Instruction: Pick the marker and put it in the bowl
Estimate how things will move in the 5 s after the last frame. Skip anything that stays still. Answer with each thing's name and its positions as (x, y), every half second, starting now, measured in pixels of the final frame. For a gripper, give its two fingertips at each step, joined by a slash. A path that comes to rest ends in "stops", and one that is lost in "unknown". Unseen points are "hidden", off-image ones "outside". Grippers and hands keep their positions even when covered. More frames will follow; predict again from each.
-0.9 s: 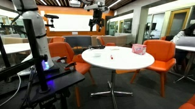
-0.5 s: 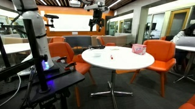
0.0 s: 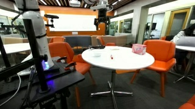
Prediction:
red-capped marker: (112, 57) (112, 57) (112, 57) (112, 57) (112, 57) (112, 57) (112, 57) (111, 56) (111, 54) (110, 52) (108, 50)
gripper: (106, 30)/(98, 30) (116, 37)/(108, 37) (117, 45)/(109, 45) (117, 47)/(109, 48) (115, 50)/(108, 50) (116, 53)/(109, 53) (116, 55)/(109, 55) (114, 57)/(109, 57) (113, 57)/(112, 57) (112, 54)/(111, 54) (109, 50)/(108, 50)

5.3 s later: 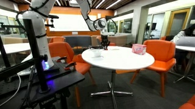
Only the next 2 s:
red-capped marker: (106, 49) (103, 50) (100, 52) (98, 53) (98, 53)
gripper: (107, 50)/(105, 50) (103, 50)/(102, 50) (101, 51)/(99, 51) (103, 48)/(98, 49) (102, 46)/(96, 47)

